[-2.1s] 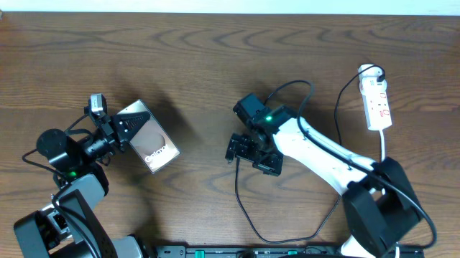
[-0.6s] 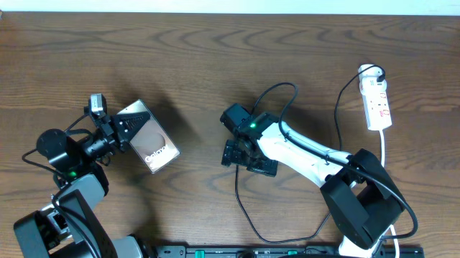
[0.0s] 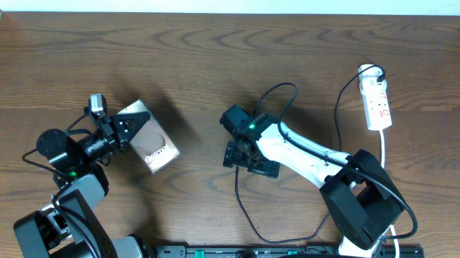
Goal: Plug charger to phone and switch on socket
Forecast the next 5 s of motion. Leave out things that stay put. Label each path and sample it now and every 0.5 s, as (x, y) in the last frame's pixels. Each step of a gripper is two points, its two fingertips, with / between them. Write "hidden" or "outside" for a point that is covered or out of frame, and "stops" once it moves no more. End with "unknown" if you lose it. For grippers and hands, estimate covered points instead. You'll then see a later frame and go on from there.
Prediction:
robot's right gripper: (233, 164)/(266, 173) (233, 169)/(265, 176) (237, 169)/(267, 177) (246, 167)/(274, 177) (241, 158)/(264, 170) (248, 163)/(260, 169) (251, 163)/(258, 167) (250, 160)/(257, 163) (250, 163)/(256, 166) (253, 165)/(253, 165) (248, 163)/(248, 163)

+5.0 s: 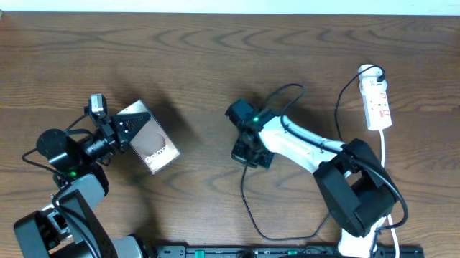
Galaxy phone: (149, 136) (149, 137) (154, 138) (156, 135) (152, 127) (151, 125) (151, 127) (150, 126) (150, 124) stops
black charger cable: (317, 232) (326, 213) (322, 211) (313, 211) (310, 213) (302, 220) (298, 216) (296, 213) stops
robot's left gripper: (147, 117)/(147, 116) (148, 117)/(147, 117) (152, 117)/(152, 117) (156, 115)/(156, 115) (150, 106)/(150, 105) (150, 105)/(150, 105) (151, 107)/(151, 107) (151, 106)/(151, 106) (147, 102)/(148, 102) stops
robot's right gripper: (248, 163)/(248, 163) (240, 130)/(240, 130) (224, 156)/(224, 156) (204, 172)/(204, 172) (200, 169)/(200, 169) (189, 180)/(189, 180) (184, 177)/(184, 177) (180, 172)/(180, 172) (184, 164)/(184, 164) stops

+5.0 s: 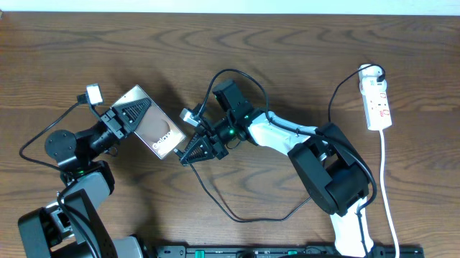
Galaxy phone: (149, 122) (148, 121) (148, 121) (146, 120) (145, 119) (144, 117) (139, 113) (136, 111) (134, 109) (133, 108) (131, 106)
black charger cable: (295, 210) (295, 208) (295, 208) (295, 207) (295, 207) (295, 205) (294, 201) (293, 199) stops
robot's left gripper: (147, 102)/(147, 102) (147, 102)/(147, 102) (146, 101)/(146, 101) (145, 100)/(145, 100) (144, 99)/(144, 99) (142, 97)/(143, 97) (137, 92)/(137, 92) (133, 90)/(133, 90) (130, 90)/(130, 90) (129, 89)/(129, 89) (124, 86)/(124, 86)
robot's right gripper: (182, 161)/(182, 161) (181, 159)/(181, 159) (180, 159)/(180, 159) (179, 157)/(179, 157) (178, 156)/(178, 156) (177, 155)/(177, 155) (173, 149)/(173, 149) (171, 146)/(171, 146) (171, 145)/(171, 145) (172, 143)/(172, 143) (173, 139)/(173, 139)

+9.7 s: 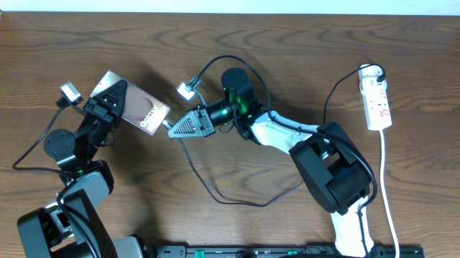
Galaxy phone: (130, 102) (131, 102) (132, 103) (134, 105) (136, 106) (138, 108) (139, 109) (140, 110) (144, 113) (144, 111) (142, 108)
black charger cable: (291, 191) (288, 189) (287, 189) (289, 190) (290, 192) (291, 194) (292, 195) stops
robot's left gripper: (124, 84)/(124, 83) (125, 84)/(124, 83) (125, 84)/(125, 83) (128, 85)/(128, 85) (135, 88)/(135, 88) (137, 89)/(137, 89) (137, 89)/(137, 89) (140, 90)/(140, 90) (145, 93)/(145, 93) (144, 91)/(144, 91) (142, 89)/(142, 89)
robot's right gripper: (169, 134)/(169, 134) (167, 136)/(167, 136) (168, 137)/(168, 137) (170, 139)/(170, 139) (175, 143)/(175, 143) (176, 145)/(176, 145) (176, 145)/(176, 145) (176, 147)/(176, 147) (176, 147)/(176, 147) (176, 146)/(176, 146) (174, 144)/(174, 144)

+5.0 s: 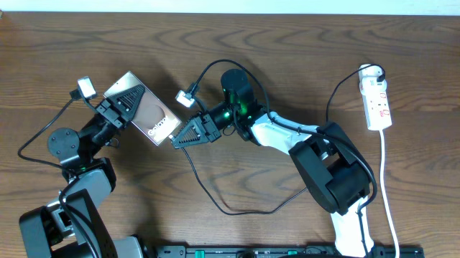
Galaxy phone: (142, 108) (145, 113) (144, 111) (140, 107) (137, 103) (137, 103) (134, 101) (123, 105) (121, 110) (120, 114) (123, 117)
black charger cable: (293, 198) (295, 202) (295, 201) (294, 198) (293, 195) (293, 195) (292, 193) (298, 196) (315, 206) (330, 213) (335, 212)
robot's left gripper: (142, 89)/(142, 89) (147, 94)/(147, 94) (145, 92)/(146, 92) (139, 87)/(139, 86) (134, 84)/(135, 84) (135, 84)/(135, 84) (130, 82)/(130, 82) (105, 87)/(105, 86) (110, 90)/(110, 90) (118, 95)/(117, 95) (121, 97)/(120, 97)
robot's right gripper: (174, 144)/(174, 144) (176, 147)/(176, 147) (176, 145)/(176, 145) (173, 138)/(173, 138) (170, 132)/(170, 132) (169, 129)/(169, 129) (168, 126)/(168, 126) (166, 124)/(166, 124) (189, 129)/(189, 129) (249, 131)/(249, 131) (252, 131)/(272, 130)

